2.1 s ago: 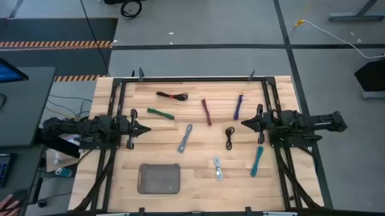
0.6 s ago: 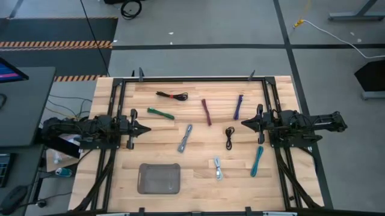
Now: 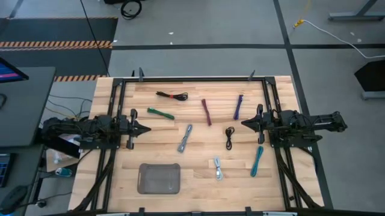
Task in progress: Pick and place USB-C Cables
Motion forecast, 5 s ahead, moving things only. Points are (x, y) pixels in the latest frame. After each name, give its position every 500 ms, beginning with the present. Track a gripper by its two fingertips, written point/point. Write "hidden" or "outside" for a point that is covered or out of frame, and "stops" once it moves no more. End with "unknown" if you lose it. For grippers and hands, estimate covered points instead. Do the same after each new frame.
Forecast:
robot's left gripper: (151, 129)/(151, 130) (150, 126)/(150, 127) (150, 124)/(150, 124) (146, 121)/(146, 121) (143, 111)/(142, 114) (137, 95)/(138, 102) (138, 89)/(142, 95) (147, 94)/(151, 99) (145, 90)/(150, 95) stops
robot's right gripper: (241, 123)/(241, 122) (241, 123)/(241, 122) (243, 119)/(243, 119) (247, 112)/(247, 111) (252, 102)/(252, 100) (264, 90)/(263, 85) (248, 89)/(251, 85) (248, 104)/(253, 101) (241, 103)/(245, 101) (237, 115)/(244, 113) (231, 109)/(238, 108)

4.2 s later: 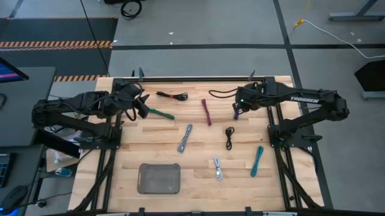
purple cable: (238, 107) (238, 107) (238, 107) (238, 107) (239, 108) (228, 90) (233, 74) (238, 70) (240, 72) (243, 72) (246, 71)
robot's left gripper: (145, 90)/(150, 95) (144, 91)/(149, 95) (144, 91)/(149, 95) (144, 91)/(149, 95) (144, 91)/(149, 96) (143, 100)/(147, 105) (151, 116)/(152, 117) (156, 142)/(158, 149) (159, 161)/(161, 170) (159, 159)/(159, 169) (159, 162)/(159, 164)
robot's right gripper: (243, 107)/(248, 105) (236, 115)/(243, 114) (232, 110)/(239, 109) (234, 112)/(241, 110) (238, 110)/(239, 110) (230, 105)/(231, 104) (233, 74)/(233, 74) (238, 77)/(238, 77) (240, 79)/(240, 79) (244, 80)/(244, 80) (244, 79)/(244, 78)

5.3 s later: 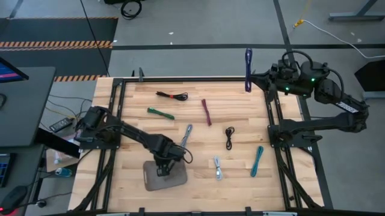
purple cable: (248, 70) (257, 66) (259, 66) (249, 74) (238, 88) (230, 103) (238, 107) (233, 101) (226, 99) (224, 95) (236, 87)
translucent gray tray: (165, 174) (185, 129) (194, 108) (185, 122) (177, 131) (167, 141) (167, 148) (167, 148) (170, 146) (172, 150) (178, 174)
robot's left gripper: (163, 162)/(163, 162) (190, 124)/(190, 124) (187, 99)/(187, 99) (182, 113)/(182, 113) (169, 118)/(169, 118) (165, 127)/(165, 127) (165, 132)/(165, 132) (164, 133)/(164, 133) (169, 131)/(169, 131) (170, 140)/(170, 140) (176, 165)/(176, 165)
robot's right gripper: (247, 77)/(247, 77) (255, 73)/(255, 73) (259, 73)/(259, 72) (250, 80)/(250, 79) (232, 102)/(232, 102) (231, 108)/(232, 107) (239, 110)/(239, 110) (234, 104)/(235, 104) (226, 104)/(226, 103) (225, 97)/(225, 97) (236, 94)/(236, 94)

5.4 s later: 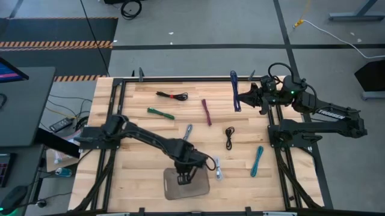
purple cable: (236, 91) (234, 95) (233, 99) (231, 103) (217, 125) (210, 140) (208, 145) stops
robot's left gripper: (184, 171)/(184, 171) (181, 168)/(181, 169) (181, 162)/(181, 165) (183, 135)/(184, 139) (176, 125)/(178, 128) (175, 125)/(177, 128) (176, 125)/(177, 128) (173, 125)/(174, 128) (191, 129)/(192, 133) (202, 142)/(201, 146) (205, 137)/(203, 145)
robot's right gripper: (236, 97)/(236, 97) (236, 98)/(236, 97) (236, 99)/(236, 98) (232, 109)/(232, 109) (220, 133)/(220, 133) (214, 145)/(214, 144) (210, 147)/(211, 145) (205, 144)/(205, 142) (229, 119)/(225, 115) (242, 117)/(237, 113) (239, 118)/(234, 114)

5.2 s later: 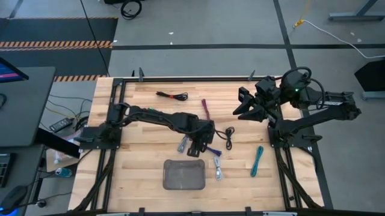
purple cable: (207, 147) (207, 147) (208, 148) (200, 154) (193, 161) (186, 168) (186, 174) stops
robot's left gripper: (205, 139)/(203, 147) (204, 142)/(201, 149) (203, 142)/(202, 145) (202, 134)/(201, 135) (181, 146)/(181, 148) (181, 169)/(181, 170) (176, 176)/(176, 177) (181, 172)/(181, 174) (180, 159)/(183, 167) (197, 129)/(202, 135) (186, 125)/(192, 130)
robot's right gripper: (239, 118)/(234, 114) (242, 117)/(237, 112) (243, 116)/(238, 111) (244, 114)/(239, 110) (245, 110)/(240, 106) (244, 110)/(239, 106) (245, 113)/(240, 109) stops

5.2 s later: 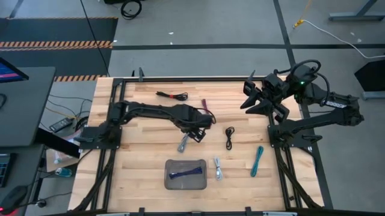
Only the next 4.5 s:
gray cable: (185, 138) (185, 138) (185, 138) (184, 139) (184, 139) (185, 139) (188, 134) (186, 123) (178, 123) (172, 149)
robot's left gripper: (185, 127)/(191, 132) (184, 130)/(190, 135) (185, 130)/(191, 135) (181, 137)/(187, 141) (184, 138)/(187, 141) (186, 139)/(187, 139) (191, 134)/(191, 134) (188, 123)/(188, 124) (180, 123)/(180, 124) (173, 150)/(173, 151)
robot's right gripper: (246, 112)/(242, 108) (253, 112)/(248, 107) (259, 113)/(253, 108) (260, 113)/(254, 109) (260, 113)/(254, 108) (260, 113)/(254, 108) (260, 113)/(254, 108) (259, 112)/(254, 107) (257, 110)/(251, 105) (253, 108)/(248, 104)

